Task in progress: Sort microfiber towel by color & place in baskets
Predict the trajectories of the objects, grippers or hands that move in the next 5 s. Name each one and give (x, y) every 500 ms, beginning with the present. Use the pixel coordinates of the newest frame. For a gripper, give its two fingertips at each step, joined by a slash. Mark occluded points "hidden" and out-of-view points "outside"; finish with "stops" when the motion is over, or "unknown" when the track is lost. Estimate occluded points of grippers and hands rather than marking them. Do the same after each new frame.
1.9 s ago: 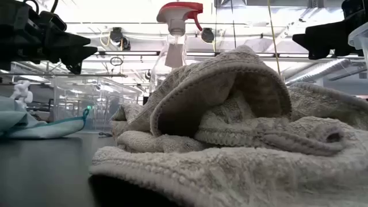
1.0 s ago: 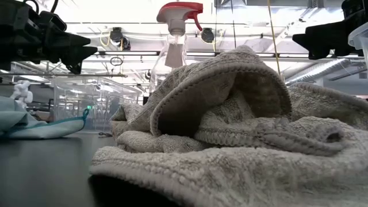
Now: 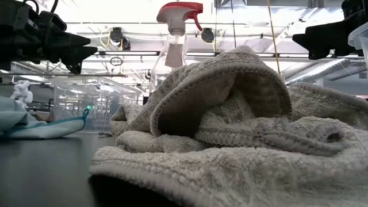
robot's right gripper: (305, 30)/(293, 36) (305, 30)/(293, 36) (305, 30)/(293, 36) (305, 30)/(293, 36) (305, 30)/(293, 36) (305, 30)/(293, 36) (305, 30)/(293, 36) (305, 30)/(293, 36) (305, 30)/(293, 36) (305, 29)/(293, 36) outside

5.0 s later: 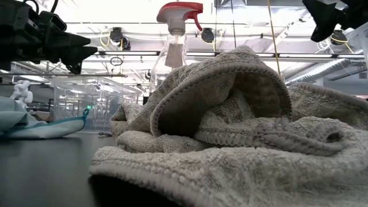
robot's right gripper: outside outside (284, 25)/(279, 26) (315, 81)/(304, 80) (321, 97)/(310, 97) (320, 101)/(310, 103) (325, 113)/(313, 113) (325, 120)/(319, 120) (316, 112)/(316, 112) (288, 73)/(288, 73) (281, 35)/(281, 35)

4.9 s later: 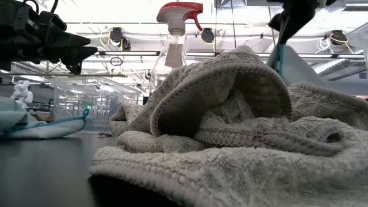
light blue microfiber towel: (294, 93) (312, 76) (329, 59) (343, 52) (346, 64) (351, 106) (346, 111) (343, 114) hidden hidden hidden
robot's right gripper: (280, 42)/(280, 42) outside outside outside outside (346, 71)/(346, 71) (332, 82)/(316, 92) (326, 108)/(308, 114) (334, 141)/(312, 142) (325, 144)/(318, 144) (295, 112)/(294, 112)

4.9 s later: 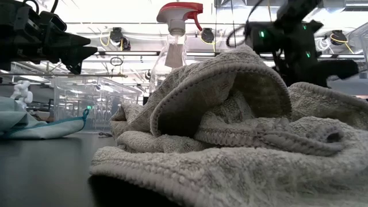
light blue microfiber towel: hidden hidden (299, 45) (326, 41) (353, 37) (364, 36) (364, 37) (365, 38) (365, 38) hidden hidden
robot's right gripper: (306, 123)/(305, 123) (269, 52)/(269, 53) outside outside outside outside outside outside outside outside outside

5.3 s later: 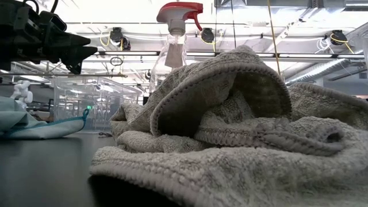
robot's left gripper: (97, 49)/(89, 41) (97, 49)/(89, 41) (97, 49)/(89, 41) (98, 41)/(92, 32) (99, 39)/(93, 29) (99, 39)/(93, 28) (100, 40)/(96, 30) (99, 33)/(95, 24) (97, 19)/(87, 7) (103, 23)/(89, 7) (113, 9)/outside
robot's right gripper: outside outside outside outside outside (255, 15)/(237, 28) (233, 33)/(213, 47) (203, 75)/(187, 83) (187, 82)/(167, 91) (232, 88)/(179, 100) (244, 141)/(185, 134)

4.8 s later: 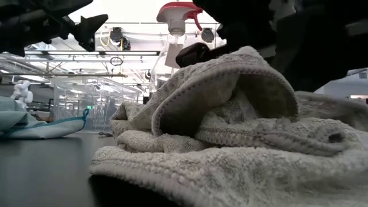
gray microfiber towel: (248, 139) (242, 123) (236, 107) (266, 59) (304, 16) (333, 23) (362, 30) (362, 24) (362, 18) (364, 38) (365, 47)
robot's left gripper: (108, 16)/outside outside outside outside outside outside outside outside outside outside outside
robot's right gripper: (242, 106)/(185, 108) (223, 156)/(188, 146) (217, 116)/(213, 115) outside outside outside outside outside outside outside outside

